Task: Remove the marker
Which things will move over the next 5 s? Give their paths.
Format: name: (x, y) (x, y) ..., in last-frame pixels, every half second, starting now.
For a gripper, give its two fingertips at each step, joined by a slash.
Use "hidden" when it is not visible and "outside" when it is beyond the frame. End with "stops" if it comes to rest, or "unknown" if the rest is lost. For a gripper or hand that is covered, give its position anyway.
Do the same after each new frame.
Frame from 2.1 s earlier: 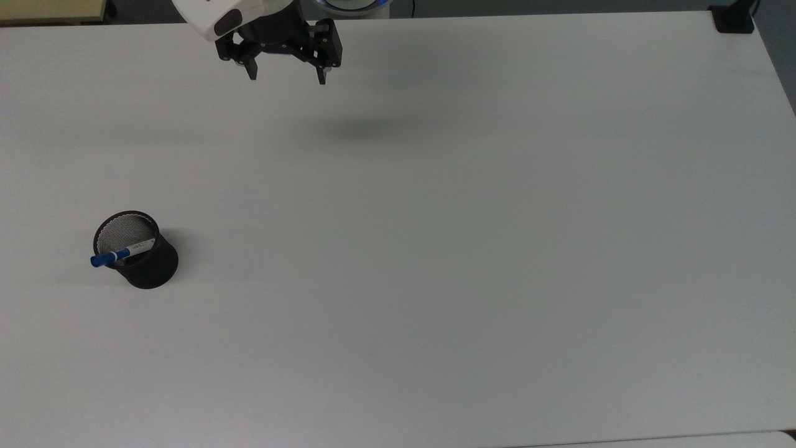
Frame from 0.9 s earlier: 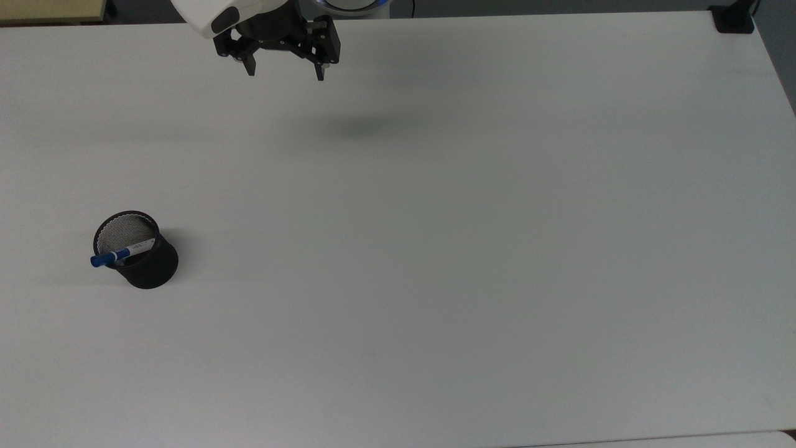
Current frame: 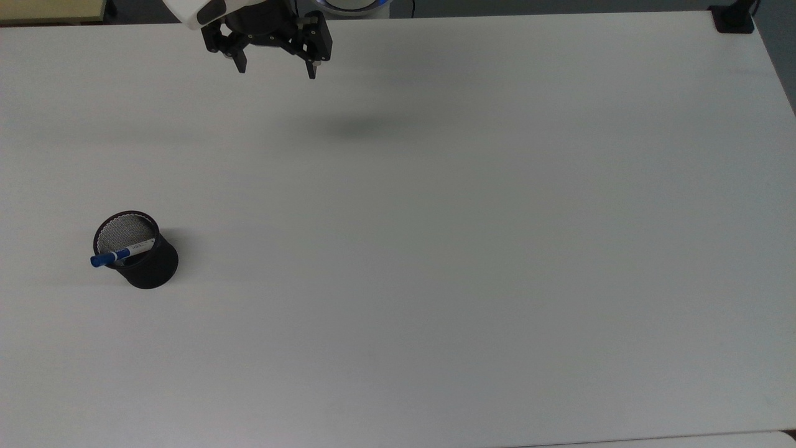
gripper: (245, 68)/(309, 73) (211, 60)/(277, 68) (155, 91)/(222, 104) (101, 149)/(165, 168) (46, 198)/(102, 223) (60, 231)/(110, 252) (69, 240)/(108, 257) (66, 241)/(106, 258) (63, 244)/(97, 259) (65, 245)/(101, 260) (77, 250)/(114, 265)

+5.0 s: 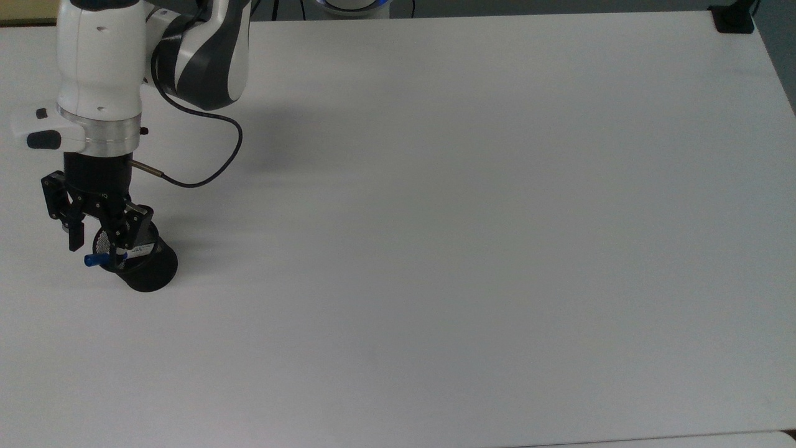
gripper: (77, 250)/(114, 265) (88, 258)/(116, 269) (92, 261)/(108, 267) (77, 257)/(93, 264) (57, 244)/(73, 251) (65, 245)/(109, 264) (76, 252)/(116, 269) (84, 256)/(124, 272) (97, 263)/(132, 277) (89, 267)/(115, 278) (92, 271)/(107, 277)

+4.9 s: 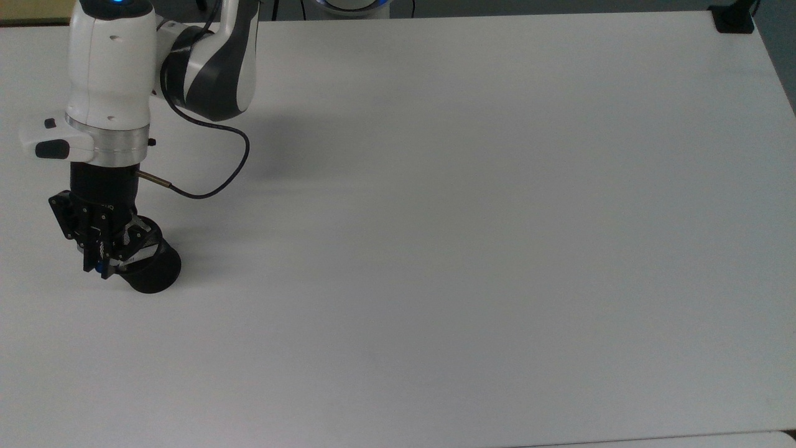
blue and white marker: (127, 259) (125, 259) (115, 259) (82, 244) (95, 233) (209, 236) (306, 200) (350, 186) (350, 189) (345, 188) (337, 188)
gripper: (91, 271)/(108, 277) (92, 273)/(104, 277) (79, 272)/(91, 276) (37, 251)/(50, 257) (26, 234)/(40, 239) (169, 254)/(182, 258) (285, 231)/(297, 233) (344, 226)/(354, 227) (329, 222)/(367, 225) (311, 167)/(368, 174) (262, 96)/(327, 104)

